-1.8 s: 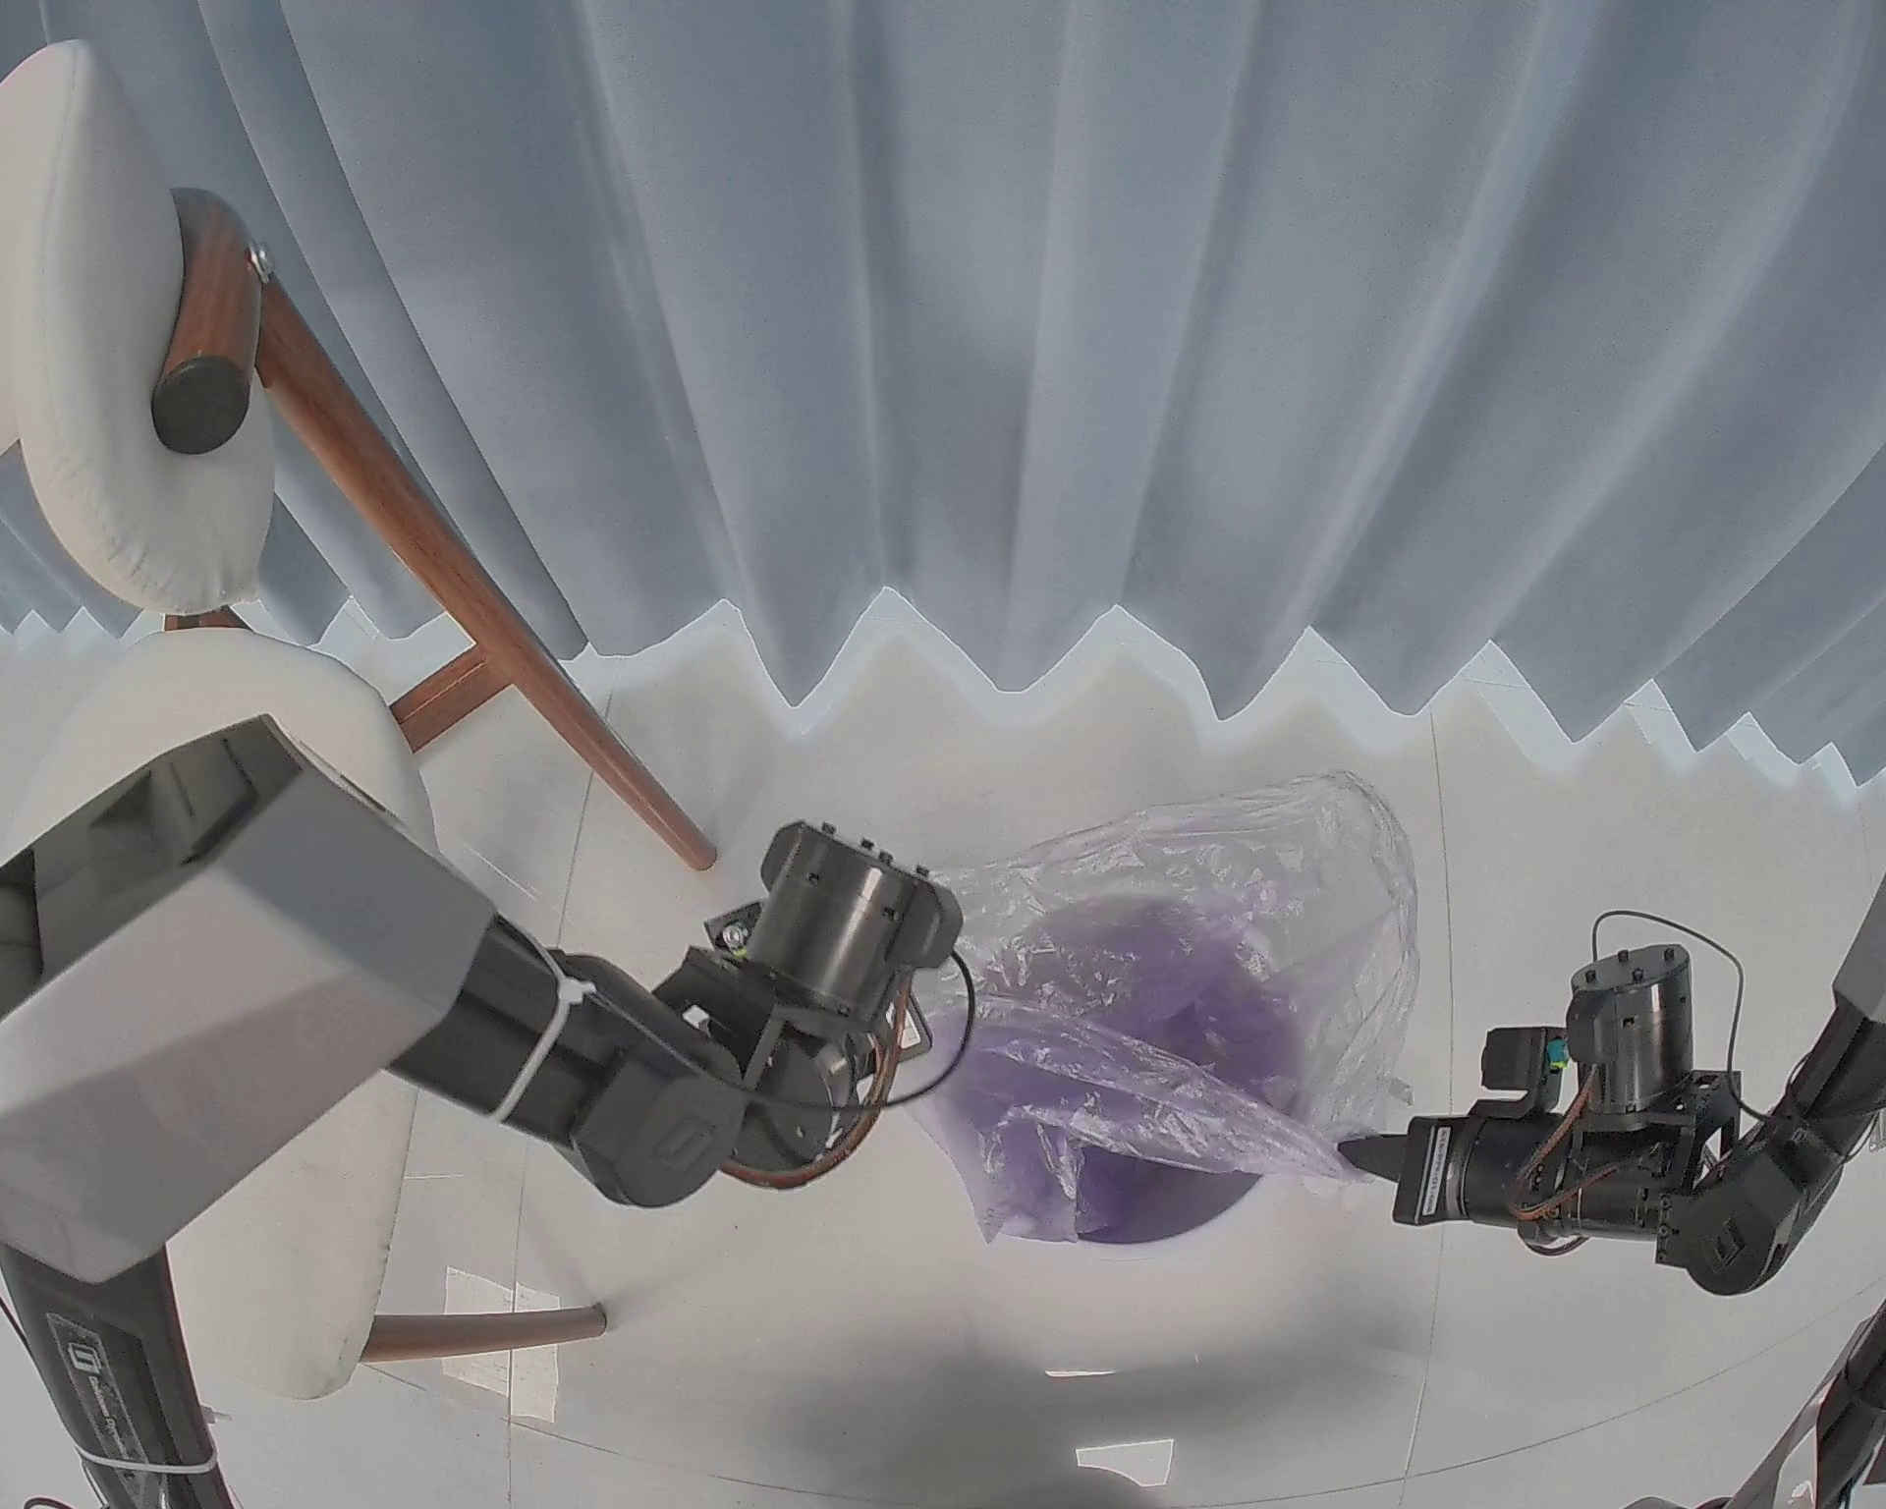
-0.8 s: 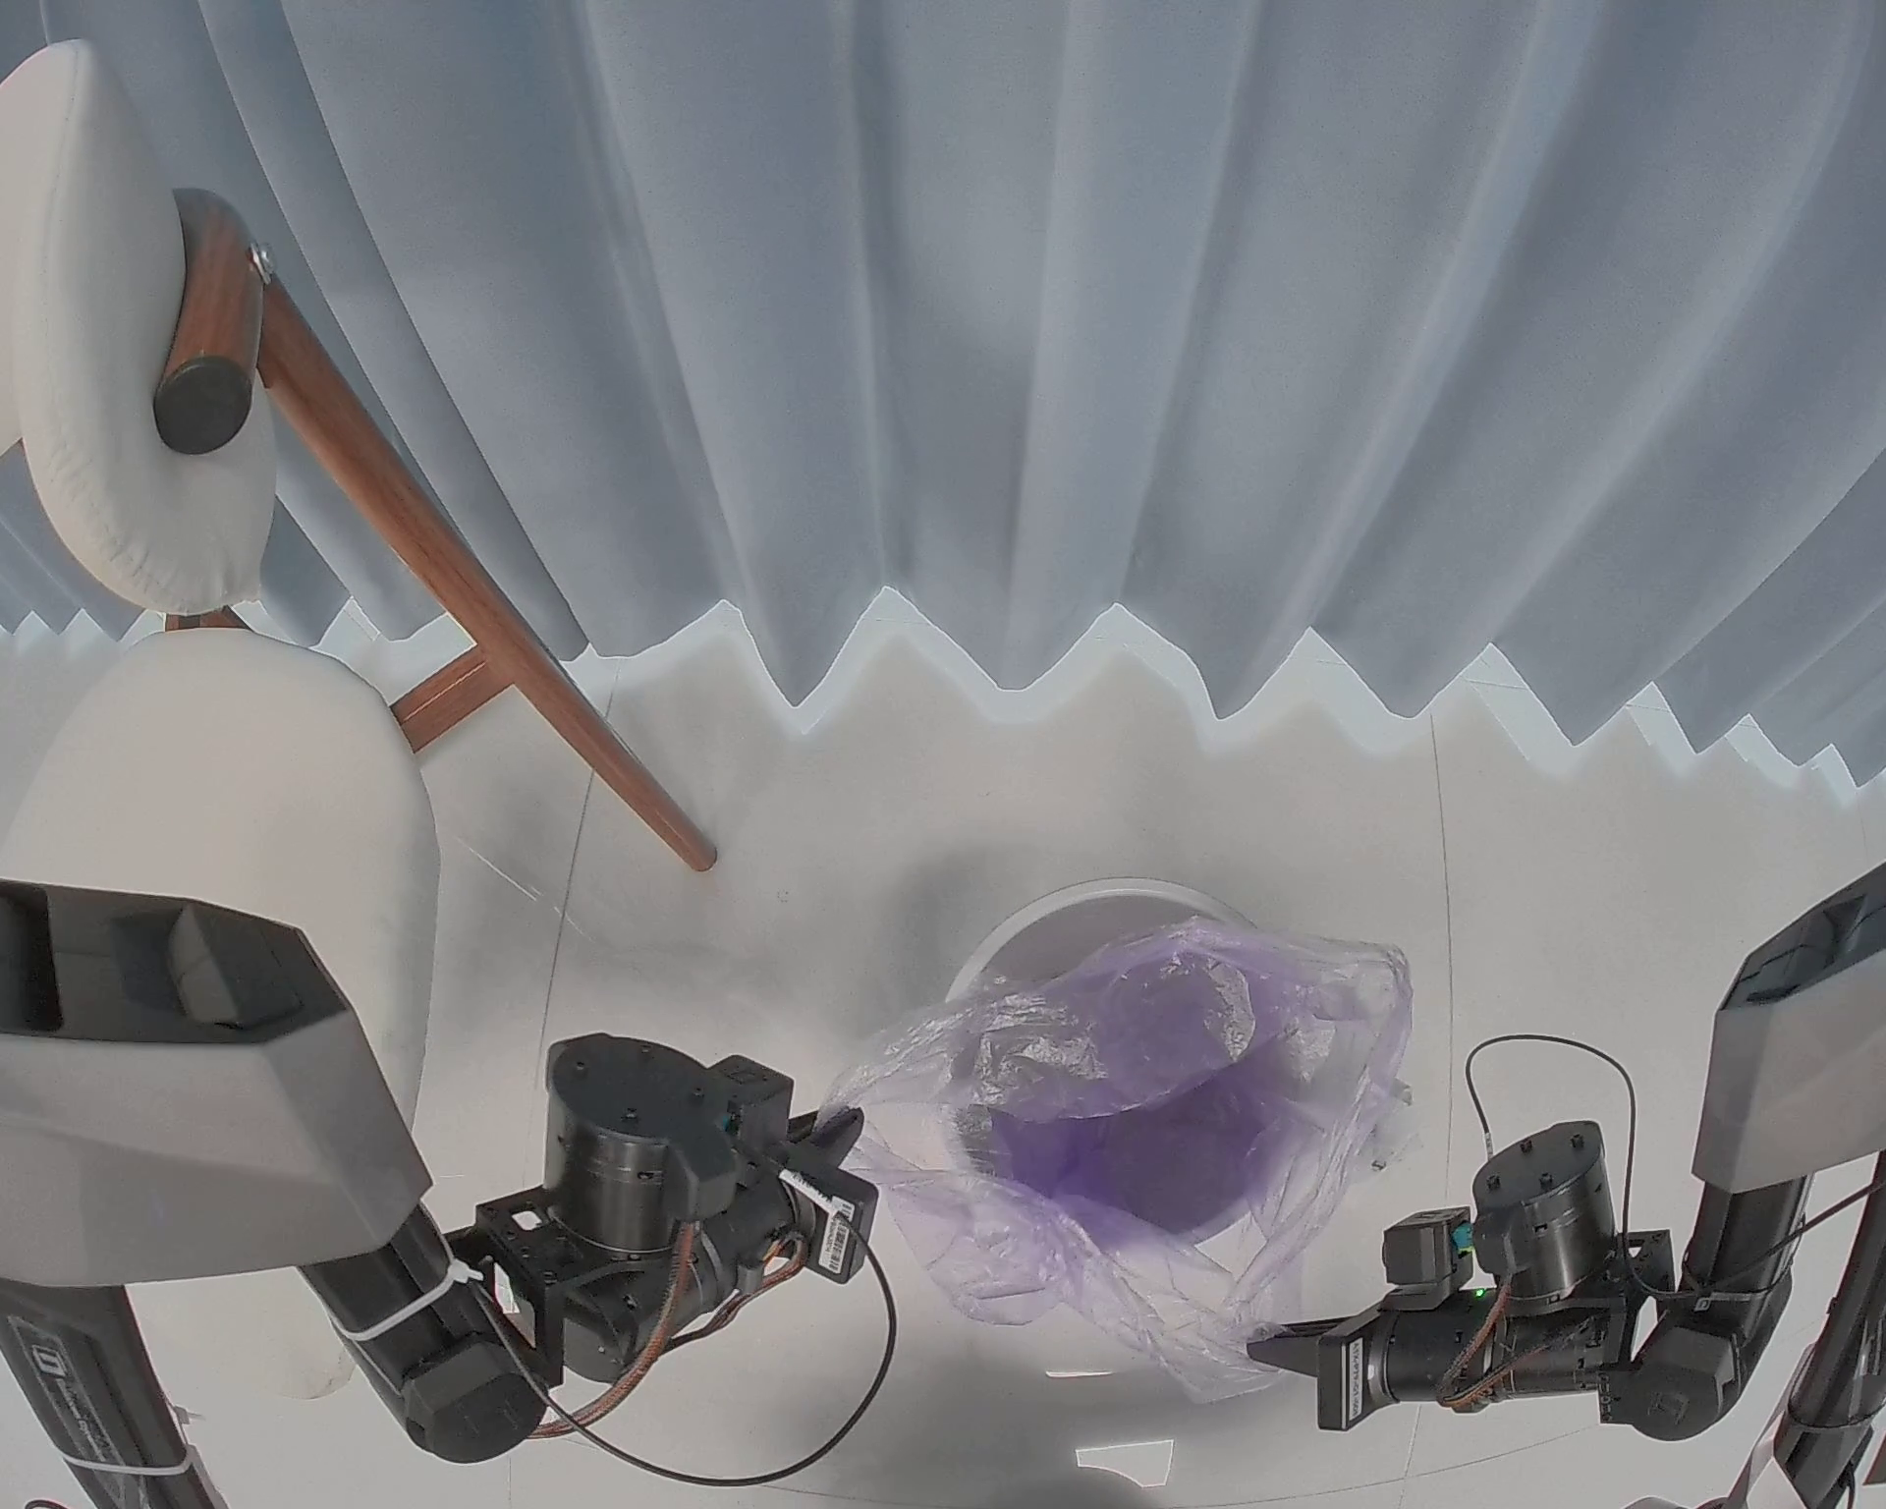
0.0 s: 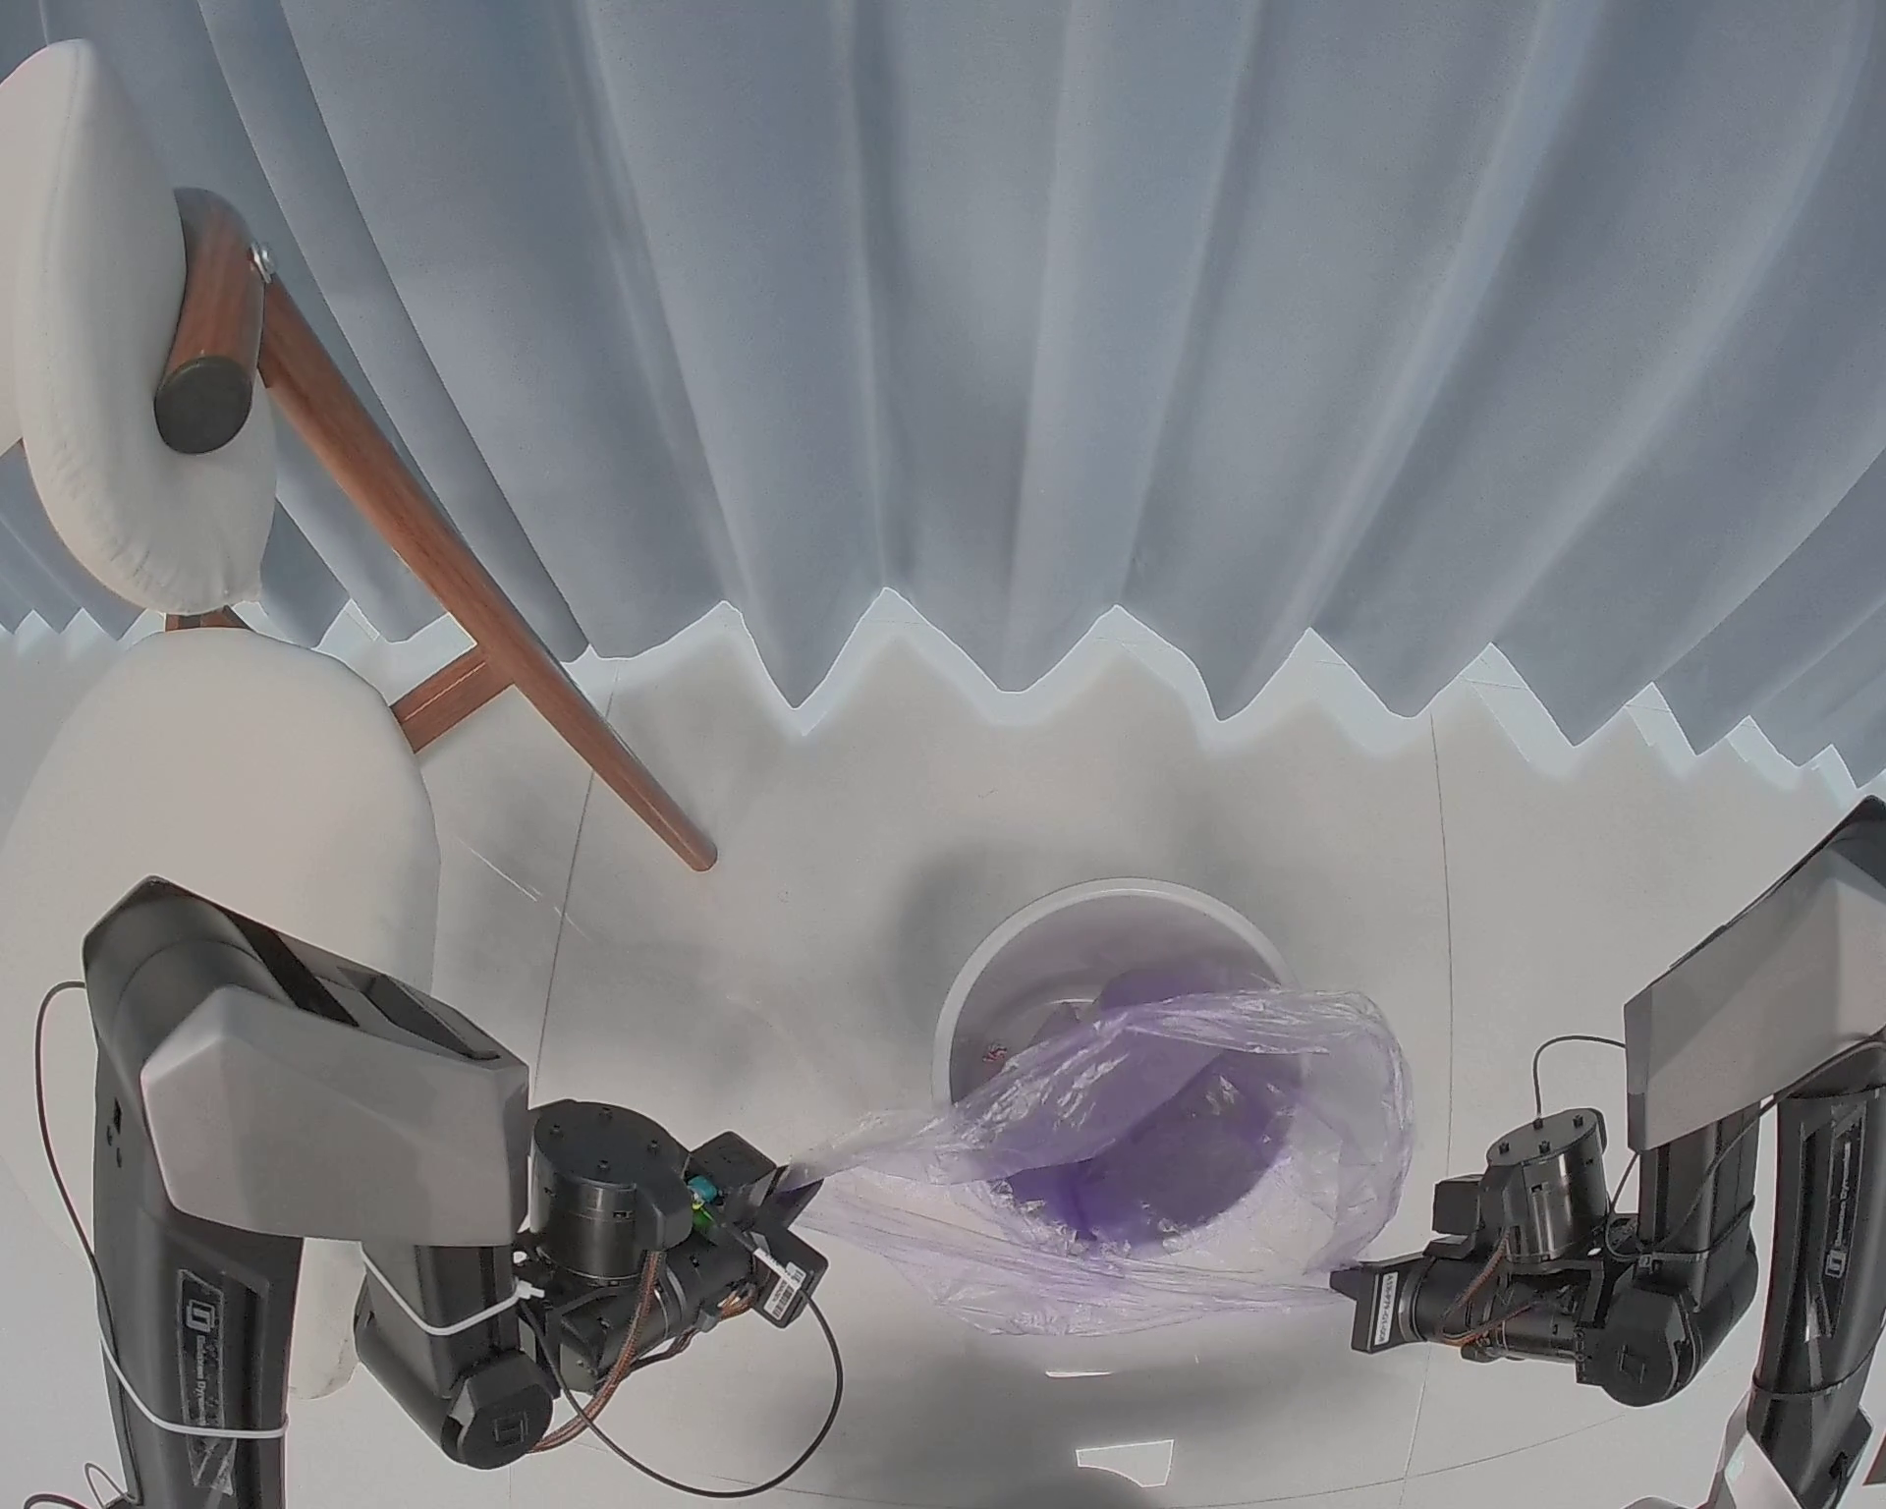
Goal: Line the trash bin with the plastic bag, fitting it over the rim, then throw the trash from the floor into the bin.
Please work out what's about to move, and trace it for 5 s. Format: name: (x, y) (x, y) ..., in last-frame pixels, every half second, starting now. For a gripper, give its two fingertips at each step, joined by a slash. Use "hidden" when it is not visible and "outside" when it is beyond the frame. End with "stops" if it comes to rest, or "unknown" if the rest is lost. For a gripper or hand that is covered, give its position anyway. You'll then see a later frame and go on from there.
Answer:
purple plastic bag: (1129, 1164) (1129, 1162) (1129, 1153) (1129, 1144) (1129, 1143) (1131, 1135) (1136, 1125) (1142, 1117) stops
robot's left gripper: (806, 1170)/(813, 1176) (830, 1188)/(837, 1193) (833, 1186)/(841, 1192) (774, 1137)/(905, 1222) (743, 1015)/(900, 1098) (864, 987)/(1016, 1076) (972, 956)/(980, 961) (988, 1017)/(997, 1022) (1055, 999)/(1062, 1004) (1067, 969)/(1075, 973) (955, 956)/(1111, 1037)
robot's right gripper: (1340, 1282)/(1347, 1280) (1338, 1268)/(1345, 1266) (1356, 1255)/(1362, 1253) (1316, 1242)/(1428, 1224) (1317, 1112)/(1429, 1089) (1267, 989)/(1377, 963) (1315, 948)/(1321, 946) stops

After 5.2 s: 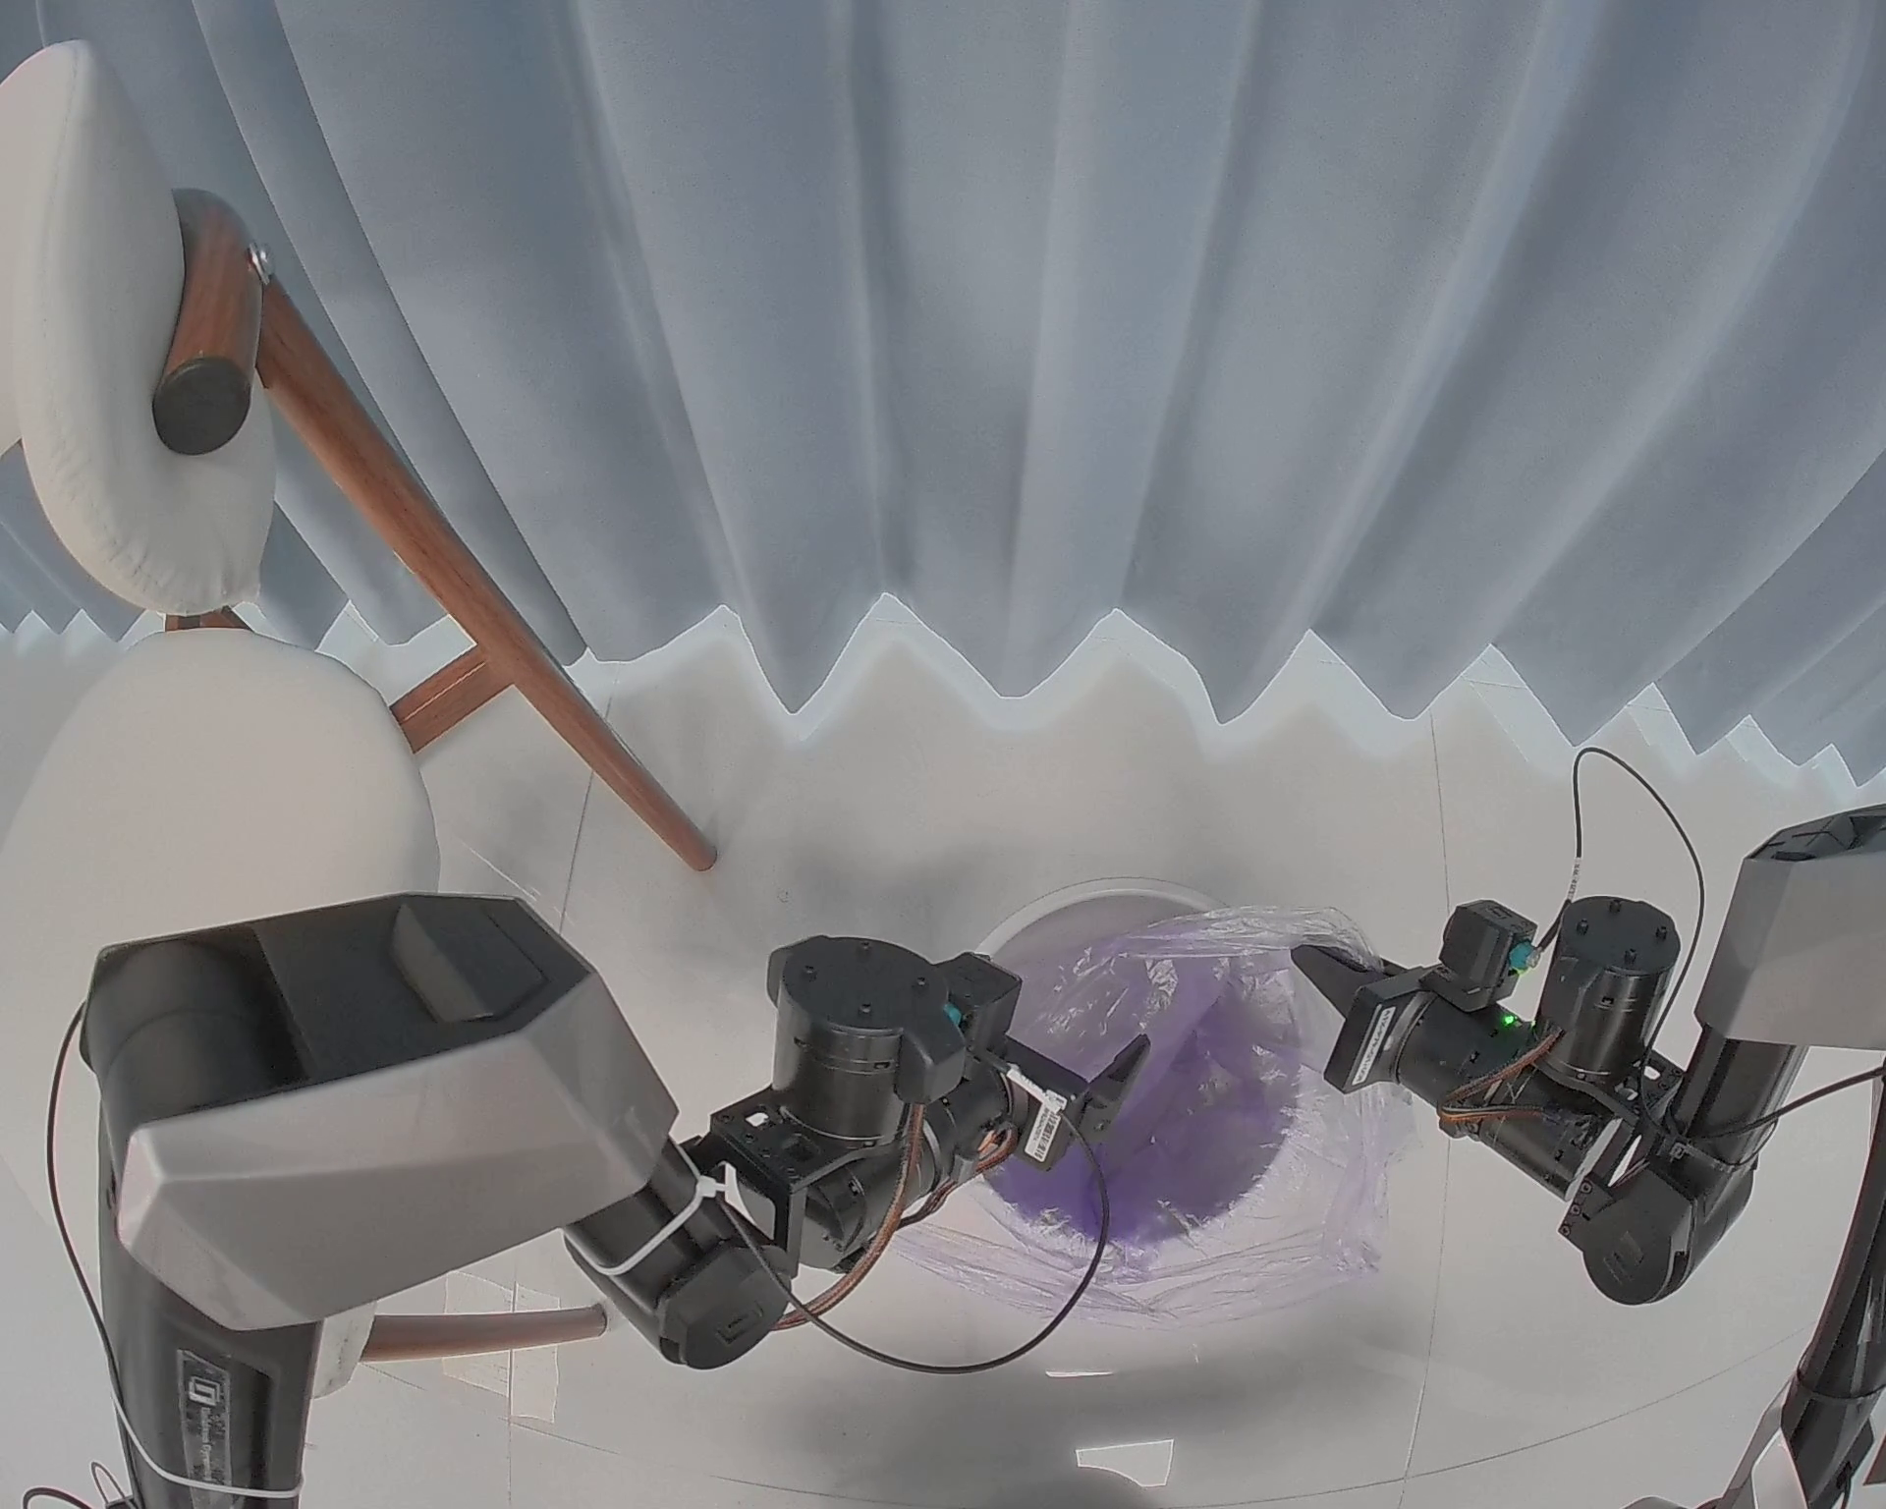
purple plastic bag: (1149, 1117) (1153, 1091) (1158, 1061) (1155, 1060) (1148, 1057) (1140, 1053) (1136, 1052) (1133, 1052) (1132, 1052) (1132, 1052) (1102, 1073)
robot's left gripper: (986, 962)/(1134, 1040) (1042, 912)/(1049, 915) (1030, 836)/(1038, 839) (997, 860)/(1005, 861) (969, 837)/(976, 838) (918, 848)/(983, 855) (799, 903)/(948, 924) (833, 1097)/(1000, 1114) (889, 1108)/(1031, 1122) (898, 1161)/(905, 1162) (805, 1178)/(812, 1179)
robot's right gripper: (1301, 952)/(1308, 951) (1303, 910)/(1309, 909) (1298, 805)/(1303, 805) (1303, 856)/(1311, 856) (1318, 840)/(1392, 870) (1398, 868)/(1469, 898) (1400, 943)/(1477, 962) (1369, 1018)/(1455, 1024) (1368, 1020)/(1454, 1025) (1368, 1022)/(1454, 1028) (1363, 1031)/(1453, 1041)

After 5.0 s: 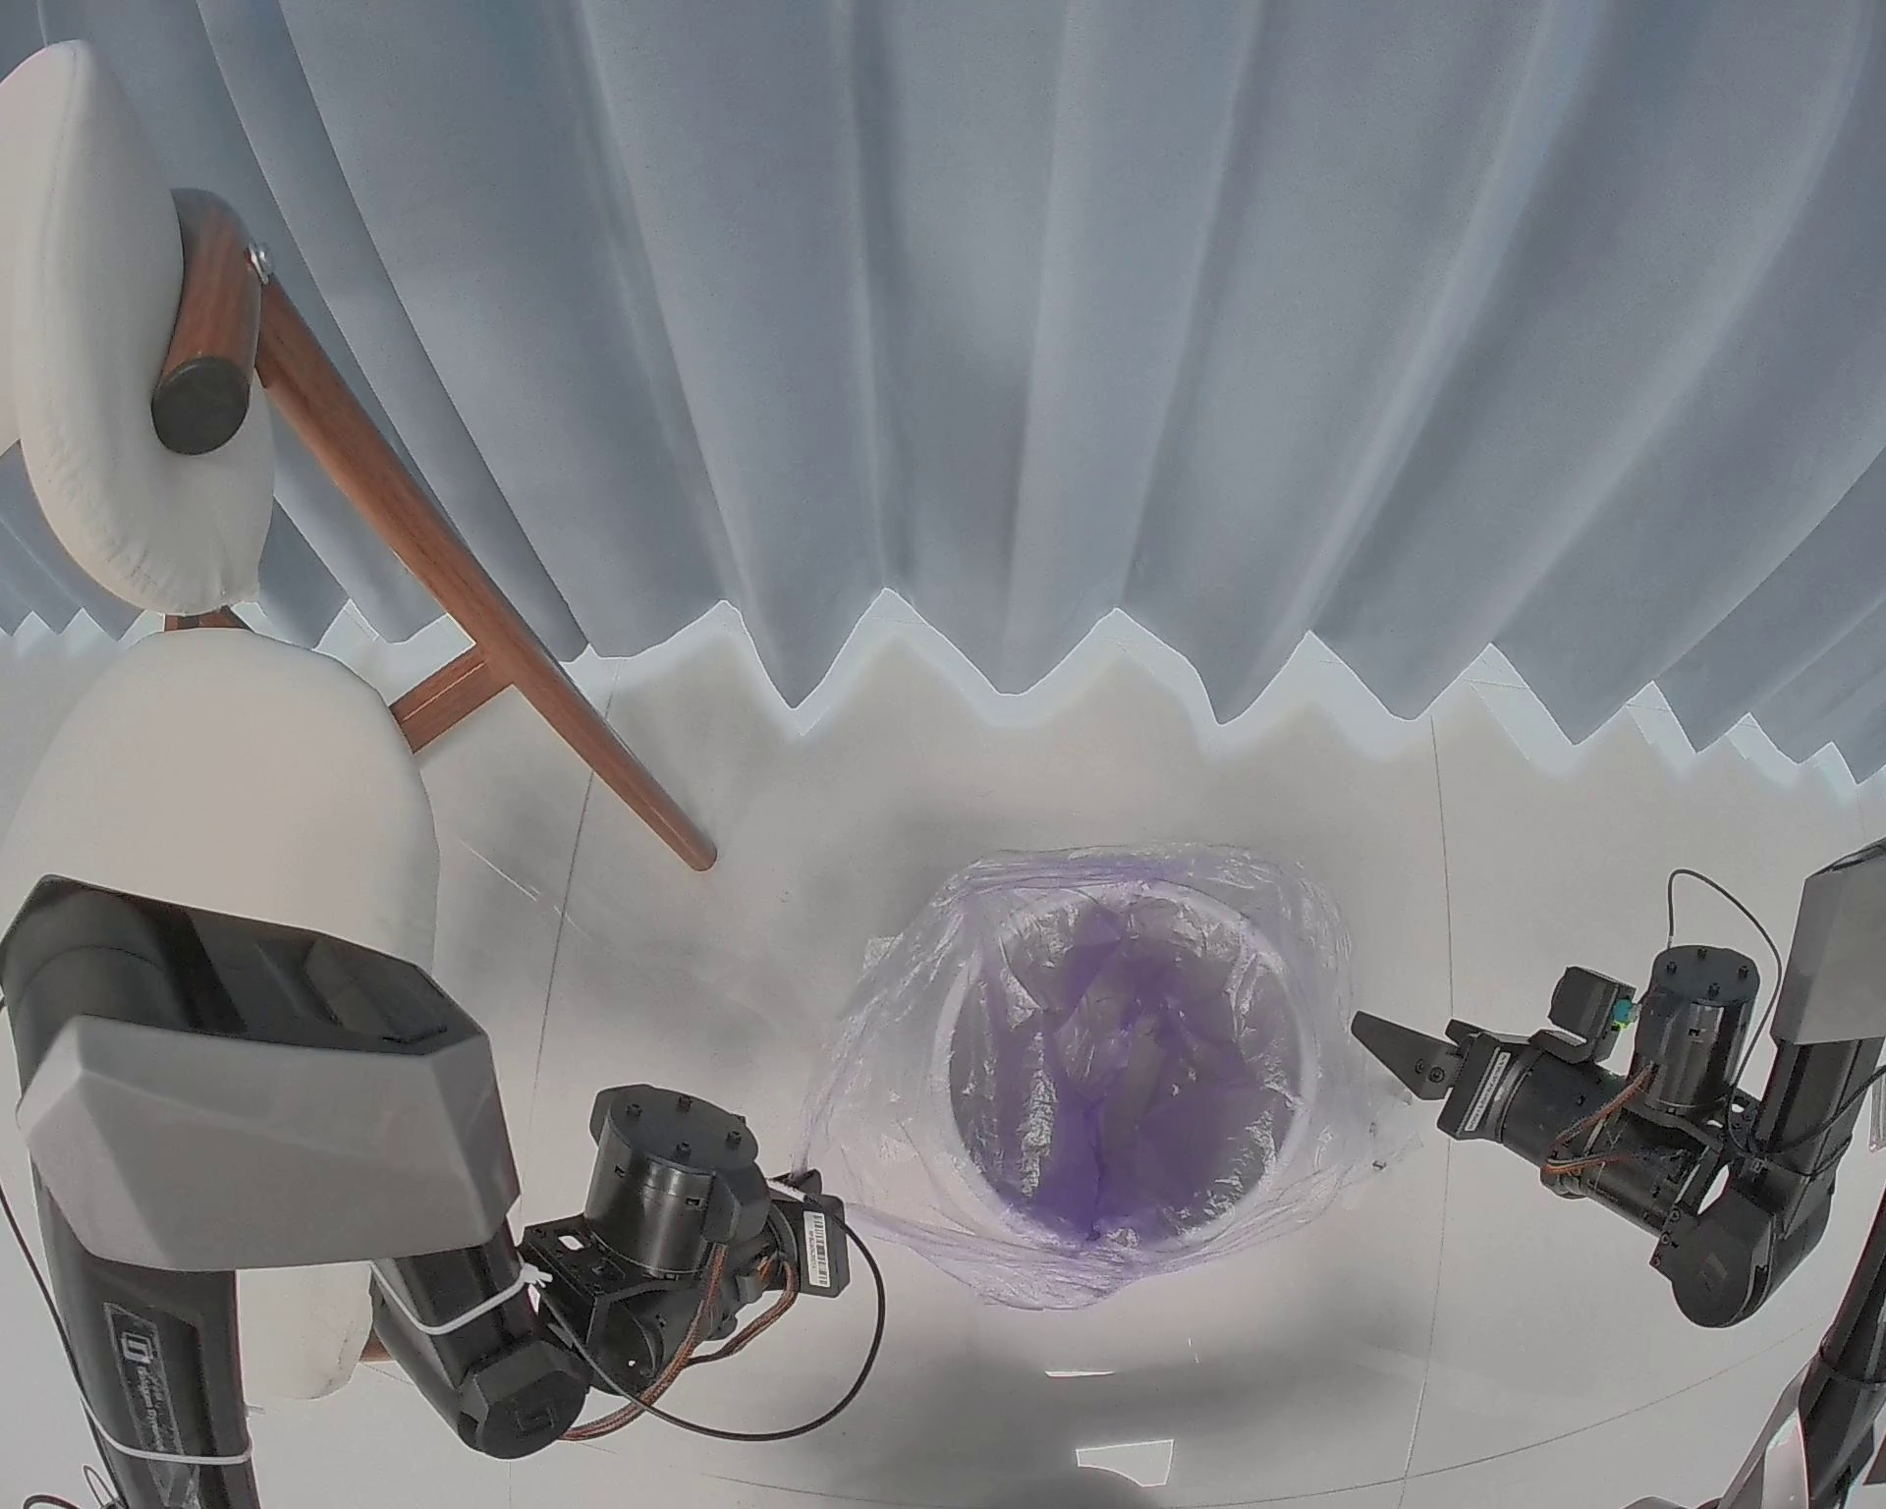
robot's left gripper: (805, 1178)/(812, 1179) (738, 1173)/(859, 1193) (611, 1023)/(778, 1047) (412, 968)/(503, 868) (364, 1101)/(300, 876) (441, 1298)/(346, 1128) (480, 1277)/(484, 1252) (619, 1088)/(724, 1091) (827, 897)/(968, 899) (936, 803)/(1008, 828) (959, 831)/(965, 833)
robot's right gripper: (1363, 1031)/(1453, 1041) (1363, 1034)/(1454, 1044) (1381, 1073)/(1471, 1080) (1396, 1083)/(1487, 1085) (1401, 1077)/(1492, 1077) (1364, 1031)/(1461, 1023) (1315, 932)/(1408, 936) (1309, 912)/(1394, 927) (1331, 929)/(1336, 930) (1314, 921)/(1318, 921) (1318, 916)/(1324, 917)

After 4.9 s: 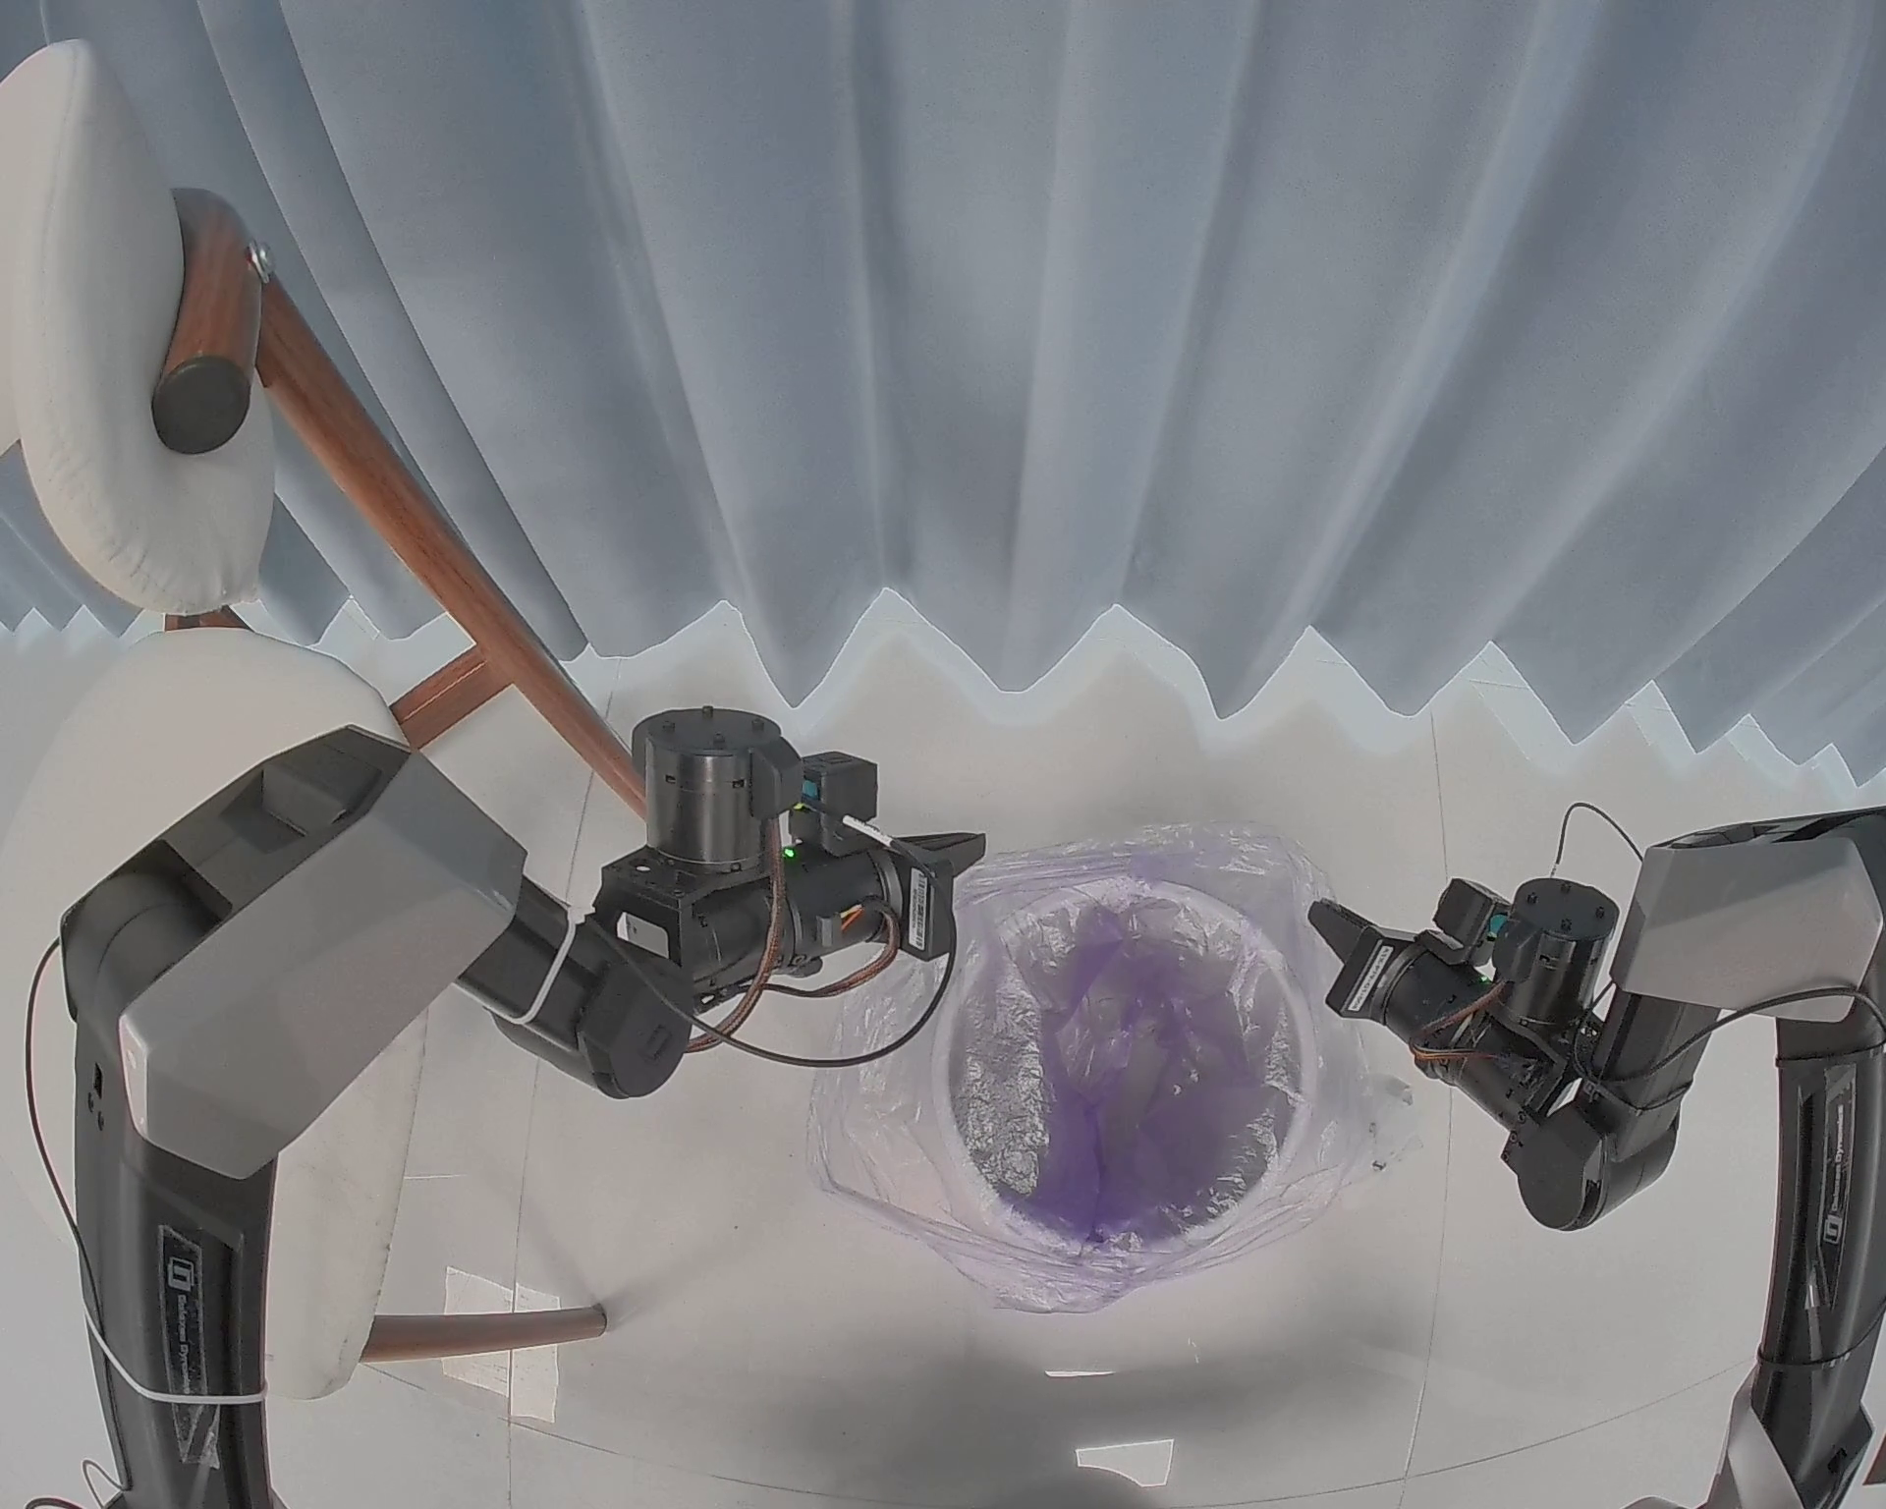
purple plastic bag: (1099, 1070) (1099, 1070) (1100, 1065) (1104, 1063) (1108, 1074) (1113, 1085) (1114, 1088) (1111, 1067) (1105, 958) (1105, 943) (1105, 940)
crumpled white paper: (1367, 1123) (1367, 1123) (1367, 1123) (1367, 1123) (1367, 1123) (1367, 1123) (1367, 1123) (1367, 1111) (1358, 1034) stops
robot's left gripper: (970, 840)/(976, 842) (913, 806)/(1032, 850) (982, 864)/(989, 866) (987, 830)/(992, 830) (961, 880)/(966, 880) (918, 902)/(933, 898) (827, 915)/(933, 884) (732, 992)/(846, 963) (762, 1084)/(881, 1069) (819, 1037)/(925, 1002) (869, 1050)/(875, 1048)
robot's right gripper: (1317, 916)/(1323, 917) (1309, 920)/(1314, 920) (1306, 923)/(1311, 924) (1348, 882)/(1352, 884) (1331, 911)/(1336, 913) (1323, 951)/(1330, 953) (1346, 944)/(1421, 983) (1421, 970)/(1492, 1024) (1378, 980)/(1453, 1030) (1345, 960)/(1425, 1010) (1343, 978)/(1424, 1026)

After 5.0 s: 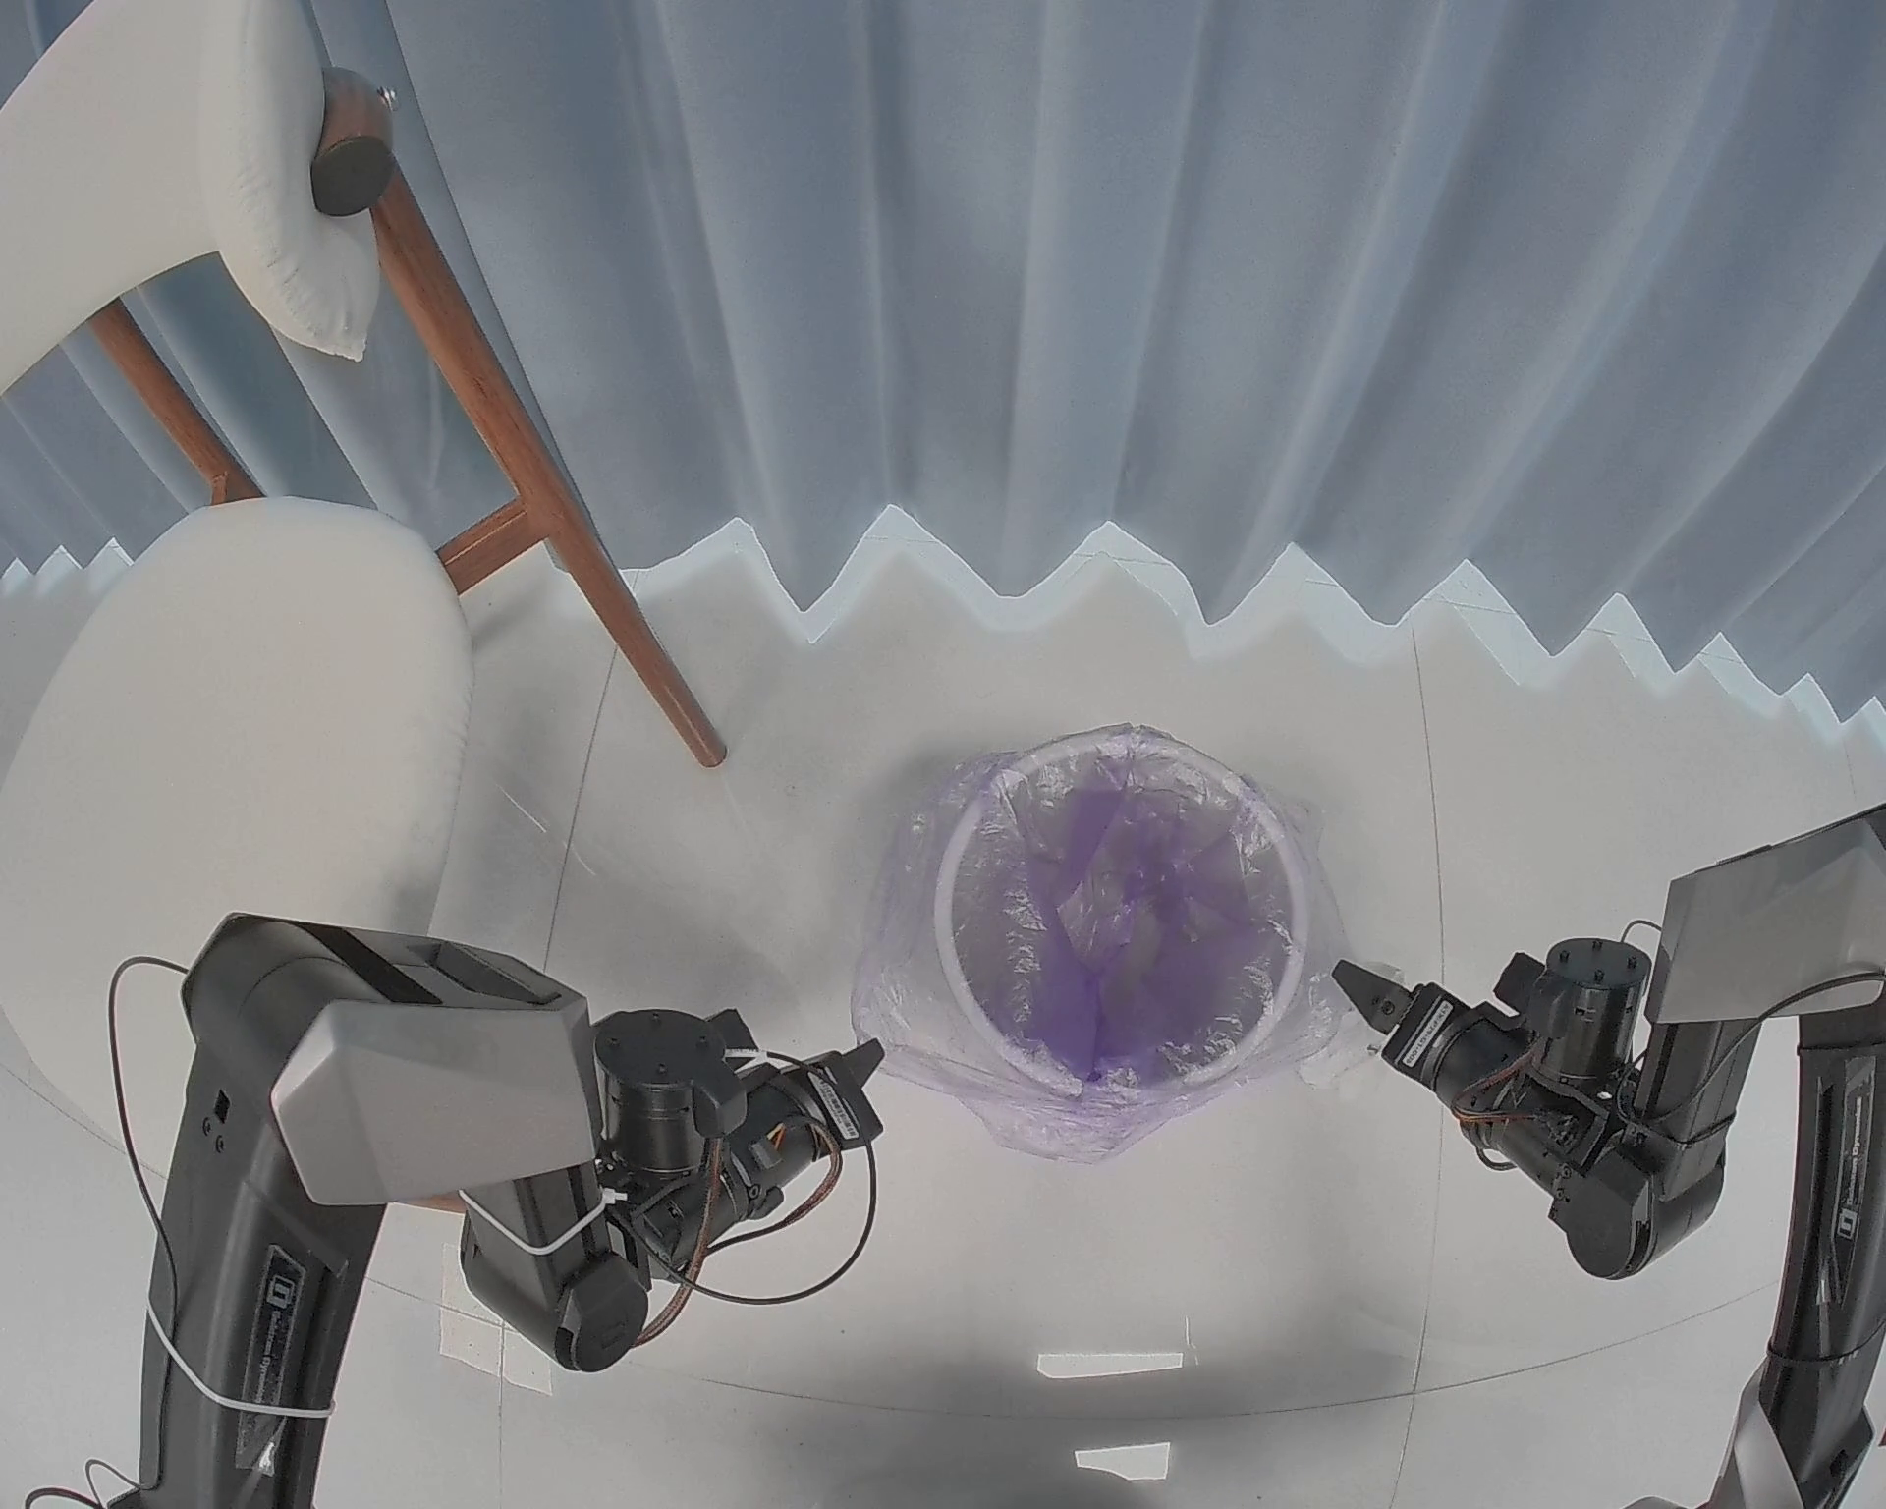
robot's left gripper: (869, 1050)/(875, 1048) (891, 1077)/(897, 1076) (901, 1079)/(906, 1078) (937, 1097)/(943, 1096) (929, 1099)/(935, 1098) (943, 1177)/(949, 1178) (938, 1155)/(944, 1157) (924, 1125)/(930, 1126) (858, 1108)/(955, 1126) (727, 1160)/(855, 1193) (571, 928)/(706, 973)
robot's right gripper: (1343, 978)/(1424, 1026) (1316, 995)/(1398, 1040) (1271, 1046)/(1360, 1082) (1273, 1102)/(1367, 1135) (1261, 1100)/(1300, 1112) (1263, 1141)/(1269, 1142) (1263, 1107)/(1269, 1108) (1276, 1071)/(1281, 1071) (1255, 1068)/(1315, 1080) (1350, 1116)/(1447, 1143) (1486, 1061)/(1577, 1087)

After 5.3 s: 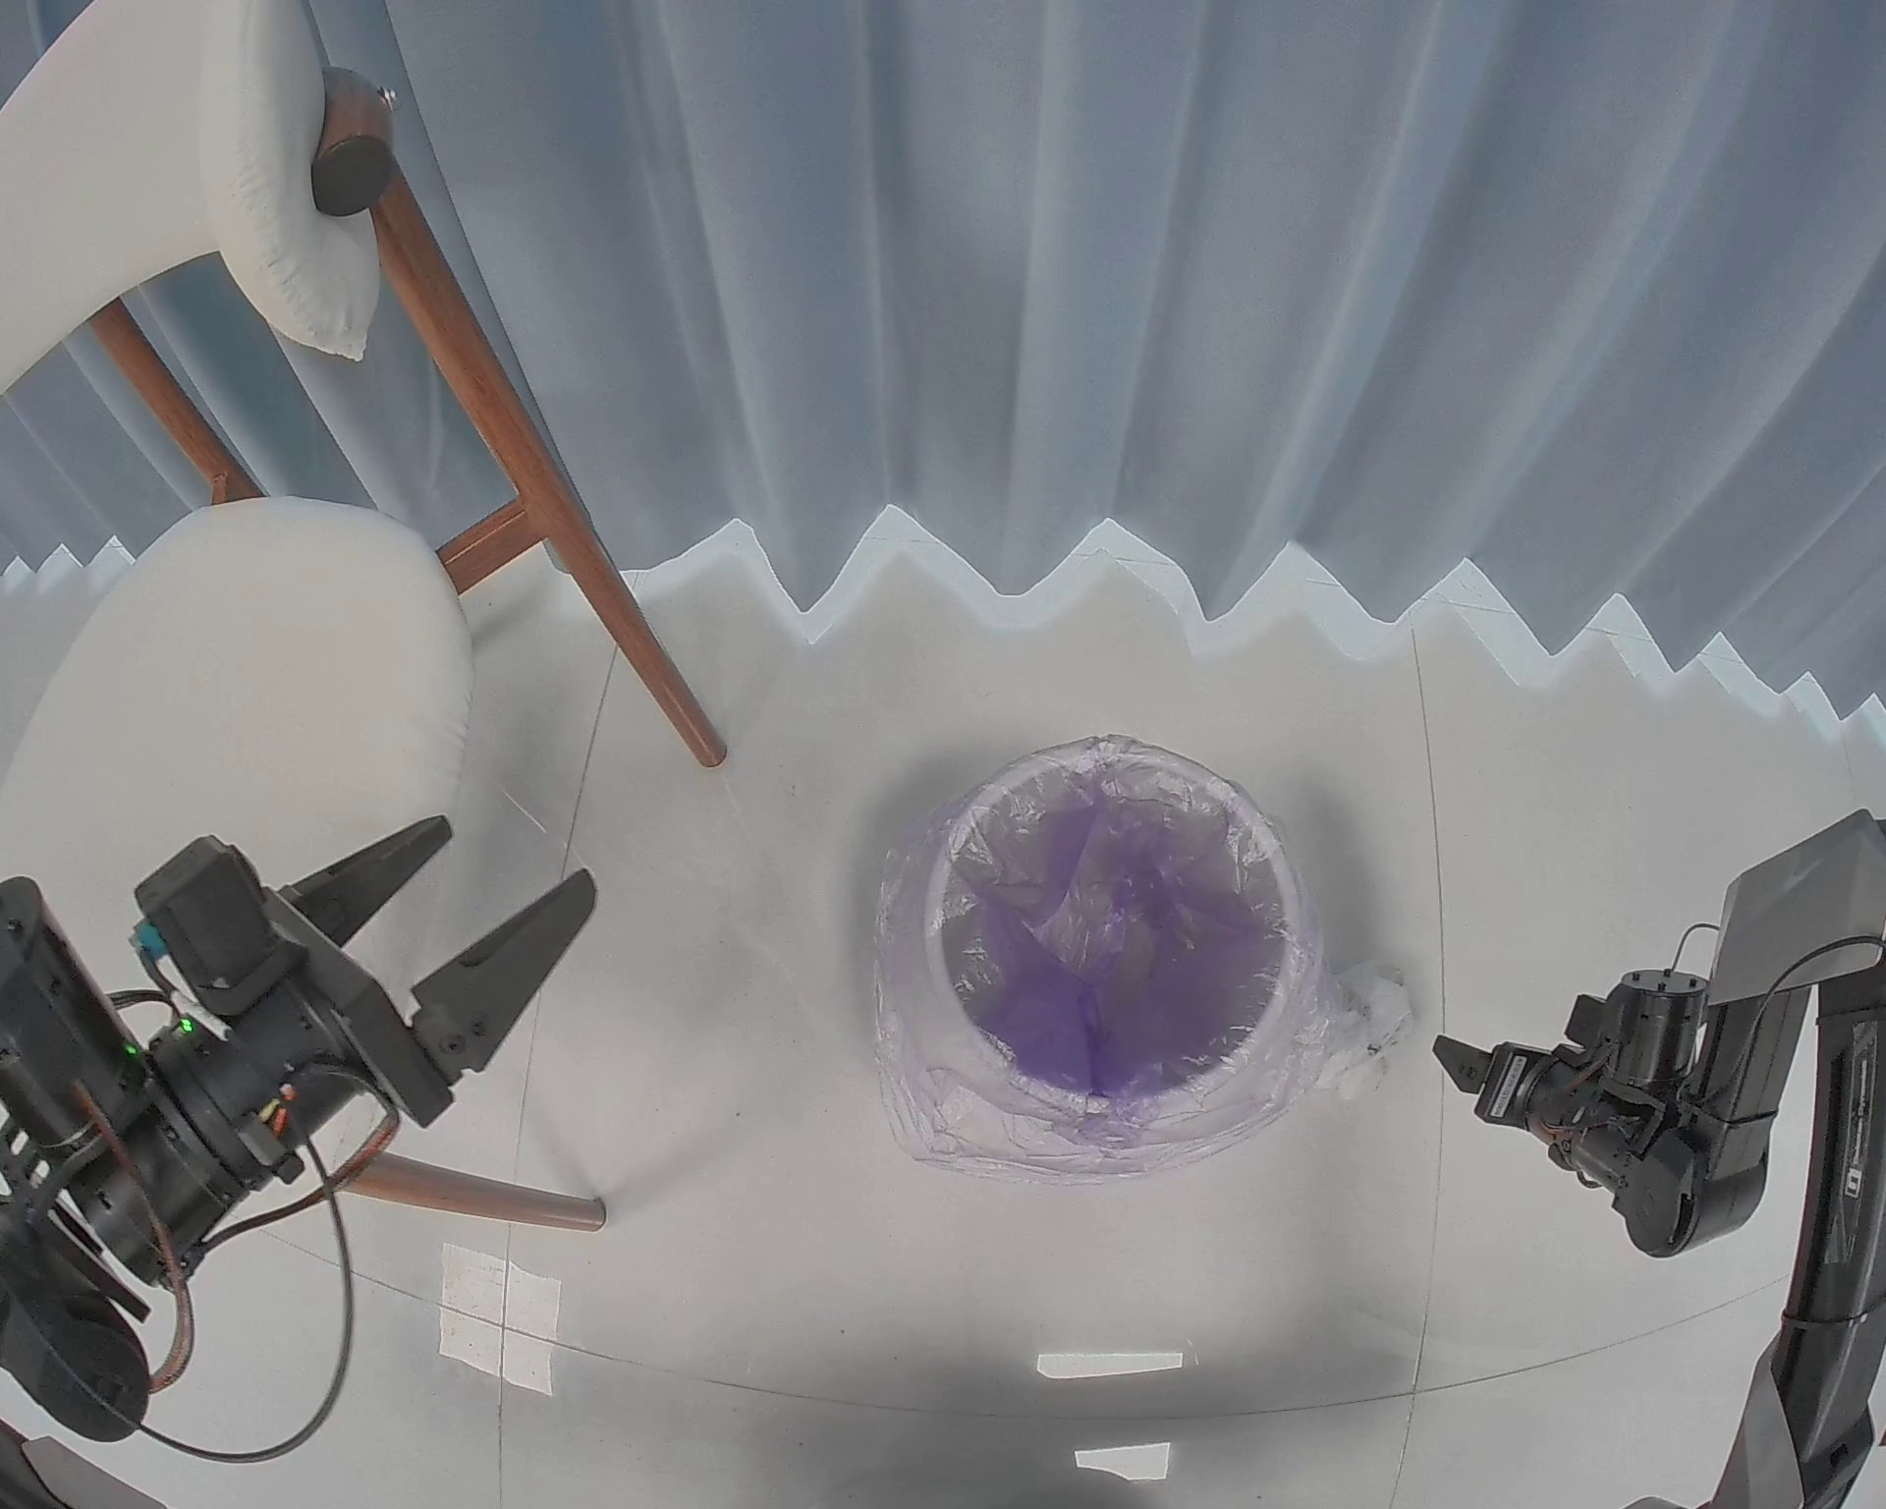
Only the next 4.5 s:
crumpled white paper: (1356, 1020) (1356, 1020) (1356, 1020) (1401, 953) (1447, 887) (1373, 817) (1285, 794) (1198, 853) (1150, 901) (1115, 907)
robot's left gripper: (437, 827)/(573, 887) (194, 706)/(319, 733) (91, 708)/(203, 727) (63, 705)/(168, 724) (87, 805)/(199, 843) (120, 1109)/(248, 1174) (88, 1254)/(222, 1326) (75, 1262)/(206, 1324) (92, 1269)/(225, 1342) (92, 1269)/(225, 1341)
robot's right gripper: (1442, 1050)/(1533, 1067) (1357, 1028)/(1449, 1042) (1330, 992)/(1406, 1004) (1394, 1033)/(1401, 1034) (1501, 868)/(1509, 871) (1479, 754)/(1487, 753) (1325, 769)/(1335, 765) (1267, 826)/(1277, 822) (1181, 867)/(1191, 862) (1156, 882)/(1166, 879)

